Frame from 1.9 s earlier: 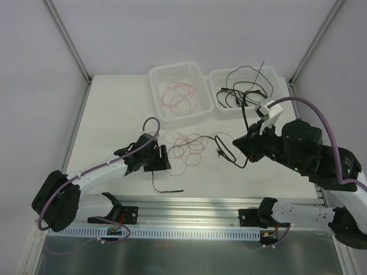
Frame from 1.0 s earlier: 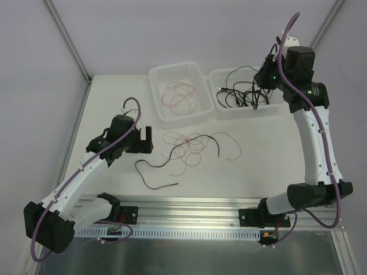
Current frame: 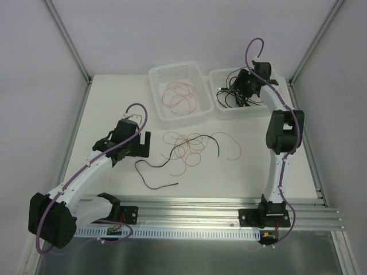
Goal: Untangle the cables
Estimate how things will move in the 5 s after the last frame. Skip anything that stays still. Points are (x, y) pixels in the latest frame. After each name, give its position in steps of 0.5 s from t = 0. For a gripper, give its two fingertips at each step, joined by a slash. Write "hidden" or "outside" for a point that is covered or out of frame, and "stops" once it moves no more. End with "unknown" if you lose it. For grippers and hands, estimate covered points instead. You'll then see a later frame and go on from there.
flat black cable: (173, 160) (173, 160) (173, 160) (173, 160) (173, 160) (176, 159) (179, 163) (179, 164) (179, 156) (181, 147) (186, 144)
robot's left gripper: (127, 148)/(147, 151) (130, 149)/(150, 151) (134, 152)/(153, 155) (152, 162)/(167, 168) (165, 167)/(165, 167) (175, 159)/(175, 159) (184, 153)/(184, 153) (187, 151)/(187, 152) (186, 140)/(187, 140) (189, 126)/(190, 126) (197, 123)/(197, 123)
robot's right gripper: (231, 88)/(239, 92) (243, 76)/(260, 79) (213, 147)/(229, 143) (193, 157)/(208, 151) (204, 160)/(220, 153) (203, 159)/(220, 152) (196, 159)/(210, 148) (186, 154)/(198, 141) (187, 157)/(197, 142) (183, 155)/(192, 136) (174, 139)/(186, 120)

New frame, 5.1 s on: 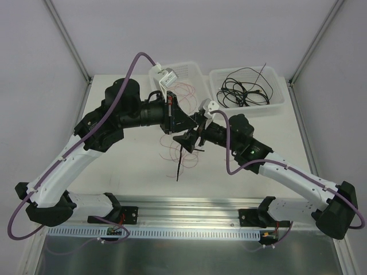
flat black cable: (187, 143) (191, 140) (213, 134) (241, 99) (256, 58) (246, 78) (244, 83) stops
robot's left gripper: (198, 123)/(198, 124) (197, 121)/(198, 122) (172, 116)/(190, 122) (149, 131)/(168, 135) (142, 143)/(161, 149) (141, 144)/(160, 150) (142, 145)/(161, 150) (149, 151)/(168, 154) (171, 152)/(177, 154) (162, 141)/(169, 140) (164, 146)/(171, 143)
robot's right gripper: (173, 137)/(184, 119) (179, 130)/(179, 130) (202, 134)/(202, 134) (243, 91)/(243, 91) (256, 48)/(256, 48) (245, 89)/(258, 92) (247, 89)/(268, 91) (239, 141)/(259, 144) (233, 162)/(252, 165) (231, 165)/(249, 166) (229, 165)/(247, 166)

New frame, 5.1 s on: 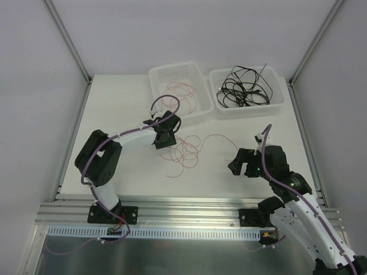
long thin red wire: (178, 153) (178, 153) (180, 153) (182, 148) (180, 142) (184, 132) (179, 95) (181, 93) (180, 108) (179, 114) (179, 115)
robot's left gripper: (164, 146)/(172, 144) (171, 144)/(177, 144) (173, 147)/(174, 147) (177, 116)/(178, 116) (178, 92)/(178, 92) (182, 83)/(182, 83) (170, 27)/(171, 27) (171, 38)/(172, 38) (160, 90)/(176, 91) (172, 122)/(189, 122) (176, 126)/(187, 125)
robot's right gripper: (229, 165)/(247, 165) (229, 165)/(246, 165) (229, 165)/(247, 164) (226, 166)/(242, 165) (217, 163)/(230, 156) (209, 160)/(221, 151) (220, 165)/(234, 156) (222, 168)/(237, 160) (222, 169)/(237, 161) (222, 169)/(237, 161) (225, 172)/(240, 164)

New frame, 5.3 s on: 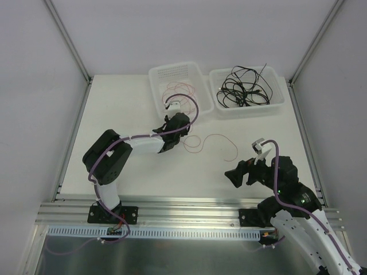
long thin red wire: (179, 116) (180, 115) (183, 101) (185, 77) (185, 89) (183, 99) stops
robot's left gripper: (178, 126)/(184, 126) (183, 127)/(183, 127) (189, 93)/(189, 94) (182, 49)/(183, 49) (179, 67)/(183, 67) (172, 106)/(190, 111) (189, 139)/(204, 150) (196, 144)/(209, 153) (196, 146)/(206, 153) (198, 153)/(200, 154) (192, 170)/(192, 170)
robot's right gripper: (226, 173)/(241, 164) (226, 173)/(241, 165) (226, 173)/(241, 165) (226, 173)/(242, 165) (226, 173)/(242, 166) (226, 173)/(242, 165) (228, 173)/(244, 166) (230, 174)/(247, 168) stops

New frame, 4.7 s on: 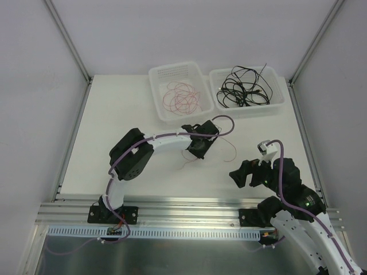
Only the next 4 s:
short thin red wire: (207, 151) (199, 147) (189, 115) (186, 77) (180, 96) stops
robot's left gripper: (199, 159)/(200, 159) (192, 163)/(193, 163) (193, 113)/(193, 113) (181, 60)/(182, 60) (175, 84)/(186, 85) (160, 95)/(179, 97) (119, 131)/(141, 131) (82, 158)/(105, 154) (84, 164)/(106, 156)
robot's right gripper: (230, 173)/(247, 168) (230, 172)/(247, 167) (233, 170)/(250, 165) (233, 170)/(250, 165) (232, 170)/(250, 165) (233, 169)/(251, 165) (255, 157)/(277, 157) (277, 159)/(302, 161) (282, 164)/(307, 167)

